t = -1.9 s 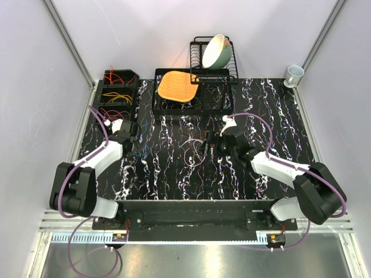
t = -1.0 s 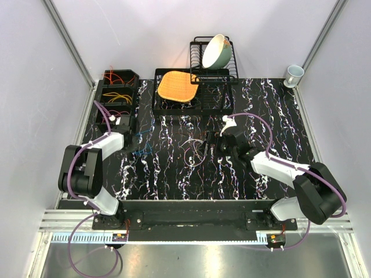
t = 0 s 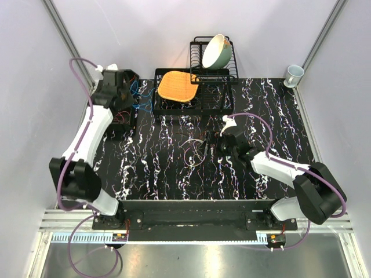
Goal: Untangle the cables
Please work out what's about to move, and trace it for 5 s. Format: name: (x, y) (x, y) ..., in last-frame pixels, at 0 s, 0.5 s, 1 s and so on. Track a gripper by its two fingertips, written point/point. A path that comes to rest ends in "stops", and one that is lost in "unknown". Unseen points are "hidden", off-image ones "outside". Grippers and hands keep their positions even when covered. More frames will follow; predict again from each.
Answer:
blue cable: (141, 97) (130, 90) (121, 96) (120, 97) (119, 97) hidden hidden (119, 97) stops
white cable: (194, 152) (194, 152) (194, 152) (194, 152) (194, 152) (194, 152) (194, 152) (194, 152) (194, 151) (194, 151) (189, 143)
left gripper: (132, 101)/(129, 103) (124, 91)/(121, 93) (116, 95)/(113, 97) (118, 93)/(112, 98) (122, 91)/(115, 99) (137, 94)/(132, 103) (151, 96)/(148, 108) (174, 122)/(173, 134) (188, 132)/(187, 141) (191, 135)/(188, 139) (184, 133)/(182, 134)

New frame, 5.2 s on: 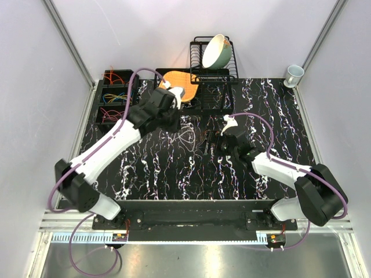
white cable: (185, 137) (183, 147) (181, 153) (181, 153) (181, 153) (182, 153) (174, 152) (158, 145) (149, 131) (155, 131) (159, 134)
left gripper: (178, 130)/(175, 131) (180, 136)/(174, 138) (185, 146)/(177, 148) (192, 155)/(183, 157) (192, 157)/(185, 159) (189, 157)/(185, 158) (172, 151)/(169, 153) (148, 142)/(145, 144) (141, 134)/(139, 136) (144, 133)/(142, 136) (144, 135)/(143, 138)
right gripper: (205, 141)/(202, 152) (205, 141)/(202, 152) (205, 141)/(202, 152) (205, 141)/(202, 152) (205, 141)/(202, 152) (205, 141)/(202, 152) (205, 141)/(202, 152) (205, 141)/(202, 152) (200, 138)/(197, 148) (185, 127)/(183, 137) (173, 123)/(171, 131)

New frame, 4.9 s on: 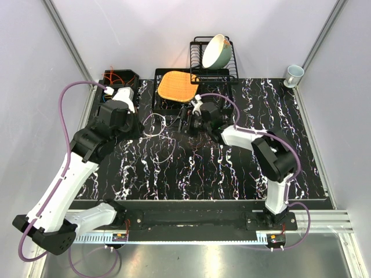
white cable: (159, 135) (153, 132) (137, 127) (122, 122) (118, 117) (118, 107) (111, 91) (107, 79) (106, 79) (112, 86) (115, 91)
brown cable: (192, 141) (196, 142) (203, 140) (209, 138) (212, 137) stops
left gripper: (144, 135)/(143, 137) (140, 135)/(139, 138) (128, 134)/(126, 136) (116, 132)/(113, 134) (109, 125)/(107, 127) (106, 107)/(104, 109) (101, 89)/(99, 92) (98, 75)/(96, 77) (101, 74)/(99, 77) (105, 85)/(103, 88) (108, 91)/(105, 94)
right gripper: (176, 119)/(173, 128) (176, 128)/(175, 134) (197, 128)/(198, 133) (219, 128)/(220, 132) (229, 133)/(231, 137) (228, 137)/(230, 140) stops

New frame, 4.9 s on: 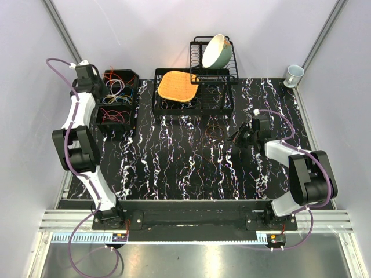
white cable: (115, 92) (115, 90) (119, 94) (119, 96) stops
left gripper: (107, 93)/(105, 95) (110, 85)/(108, 87) (115, 99)/(113, 101) (121, 95)/(114, 102) (118, 91)/(109, 99) (127, 106)/(120, 114) (153, 120)/(150, 131) (180, 135)/(180, 147) (196, 133)/(193, 142) (205, 133)/(200, 139) (212, 133)/(205, 136)
right gripper: (227, 138)/(230, 141) (227, 138)/(230, 141) (227, 138)/(230, 141) (227, 138)/(230, 141) (227, 138)/(230, 141) (225, 138)/(228, 142) (219, 138)/(224, 143) (213, 137)/(219, 145) (219, 139)/(225, 148) (221, 139)/(226, 148) (223, 140)/(228, 148)

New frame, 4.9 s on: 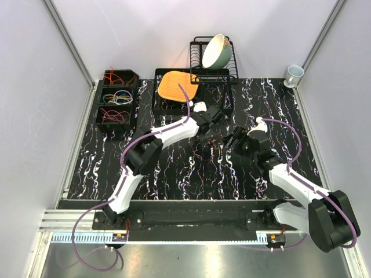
brown cable: (210, 140) (207, 143) (187, 145) (178, 147) (177, 147) (177, 147) (177, 146) (177, 140) (170, 123) (142, 104) (129, 95)
left gripper: (212, 133)/(205, 136) (210, 134)/(207, 136) (190, 132)/(188, 134) (185, 134)/(183, 136) (187, 137)/(180, 139) (187, 139)/(179, 142) (185, 139)/(178, 142) (179, 135)/(176, 136) (167, 122)/(164, 123) (141, 107)/(138, 109) (128, 92)/(126, 94)

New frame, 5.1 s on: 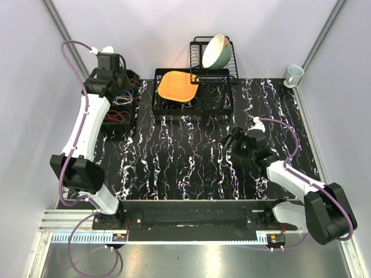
brown cable: (128, 94) (117, 93) (107, 90) (107, 95) (111, 105) (112, 108) (113, 110) (117, 115) stops
left gripper: (127, 90)/(125, 92) (111, 76)/(109, 78) (99, 70)/(98, 73) (101, 78)/(99, 80) (104, 92)/(102, 95) (102, 93)/(99, 95) (109, 98)/(106, 100) (121, 107)/(115, 112) (117, 107)/(109, 114) (118, 108)/(109, 116) (118, 110)/(109, 117)

